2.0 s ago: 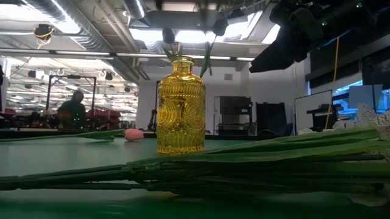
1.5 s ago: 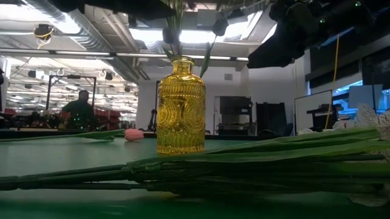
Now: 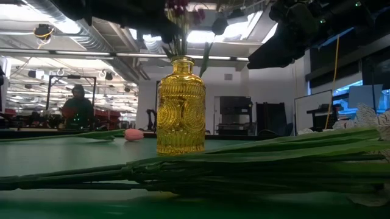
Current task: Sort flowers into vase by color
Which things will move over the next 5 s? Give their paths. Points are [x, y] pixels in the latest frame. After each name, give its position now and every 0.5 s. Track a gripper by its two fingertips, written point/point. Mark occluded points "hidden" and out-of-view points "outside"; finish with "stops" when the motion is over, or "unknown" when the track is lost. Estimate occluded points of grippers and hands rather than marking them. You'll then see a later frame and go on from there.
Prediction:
purple flower sprig: [182, 33] [187, 47] [190, 54] [194, 54] [201, 55] stops
pink tulip: [88, 136] [88, 136] [88, 136] [88, 136] [88, 136] [88, 136] [88, 136] [88, 136] [88, 136] [89, 134] [103, 115]
robot's left gripper: [181, 31]/[181, 31] [186, 43]/[188, 42] [171, 39]/[176, 37] [120, 72]/[123, 70] [82, 108]/[84, 109] [87, 121]/[88, 120] [79, 132]/[82, 132] [75, 134]/[79, 133] [75, 134]/[79, 134] [70, 143]/[73, 143] [82, 125]/[82, 125]
robot's right gripper: [248, 55]/[247, 63] [248, 56]/[247, 63] [252, 57]/[251, 64] [254, 48]/[253, 57] [254, 48]/[253, 57] [256, 50]/[254, 59] [256, 51]/[254, 60] [254, 55]/[253, 63] stops

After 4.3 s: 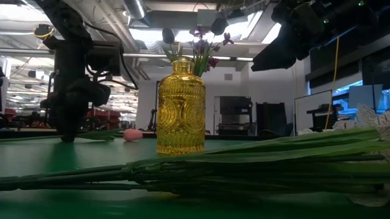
pink tulip: [87, 136] [93, 133] [119, 89] hidden hidden [185, 15] [184, 16] [184, 19] [185, 22] [187, 24] [188, 26]
robot's left gripper: [65, 145]/[68, 146] [83, 135]/[83, 135] [98, 95]/[98, 95] outside outside outside outside outside outside [188, 17]/outside [176, 48]/[174, 34]

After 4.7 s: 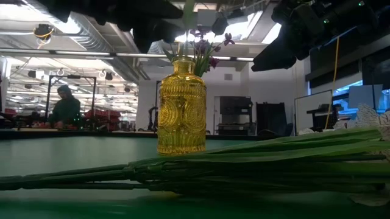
robot's left gripper: [185, 32]/[183, 16] [158, 54]/[155, 41] [99, 50]/[82, 25] [26, 99]/outside outside outside outside outside outside outside outside
robot's right gripper: [253, 57]/[251, 65] [253, 57]/[251, 65] [253, 57]/[251, 65] [252, 57]/[251, 66] [256, 62]/[254, 70] [257, 64]/[256, 72] [257, 64]/[256, 72] [257, 65]/[255, 72] [257, 64]/[256, 72] [262, 64]/[257, 73] [262, 64]/[257, 73]

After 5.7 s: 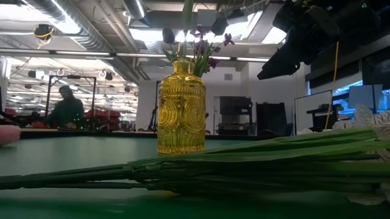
pink tulip: [6, 134] [40, 80] [61, 18] [139, 27] [197, 21] [197, 21] [196, 21] [195, 20] [180, 15] [173, 16] [175, 18]
robot's right gripper: [262, 64]/[258, 73] [263, 65]/[258, 74] [267, 72]/[263, 80] stops

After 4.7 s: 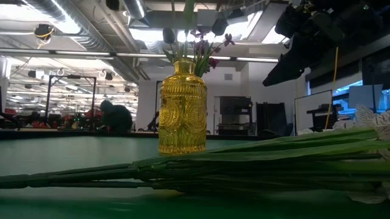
pink tulip: [174, 17] [175, 18] [173, 19] [166, 23] [165, 23] [165, 23] [165, 23] hidden hidden hidden hidden
flower bunch with long green leaves: [249, 167] [249, 167] [249, 167] [249, 167] [249, 167] [249, 167] [249, 167] [249, 167] [249, 167] [249, 167] [253, 157]
robot's left gripper: outside outside outside outside outside outside outside outside [248, 50]/[271, 9] [236, 133]/[256, 122] [216, 172]/[227, 181]
robot's right gripper: [268, 72]/[263, 80] [268, 72]/[263, 80] [268, 72]/[263, 80] [268, 72]/[263, 80] [268, 72]/[263, 80] [268, 72]/[263, 80] [269, 74]/[265, 82] [278, 64]/[270, 75] [292, 16]/[279, 35] outside/[291, 8] outside/[290, 6]

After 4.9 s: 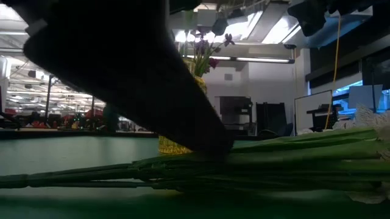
flower bunch with long green leaves: [249, 167] [269, 113] [289, 59] hidden hidden [208, 9] hidden [180, 9] [180, 9] [182, 10] [182, 12]
robot's left gripper: [221, 156]/[234, 159] [217, 188]/[228, 206] [283, 118]/[285, 118] outside outside outside outside outside outside outside outside
robot's right gripper: outside/[290, 6] outside/[290, 6] outside/[290, 7] outside/[291, 11] outside/[287, 4] outside/[287, 4] outside/[285, 11] [302, 1]/[282, 22] outside outside outside

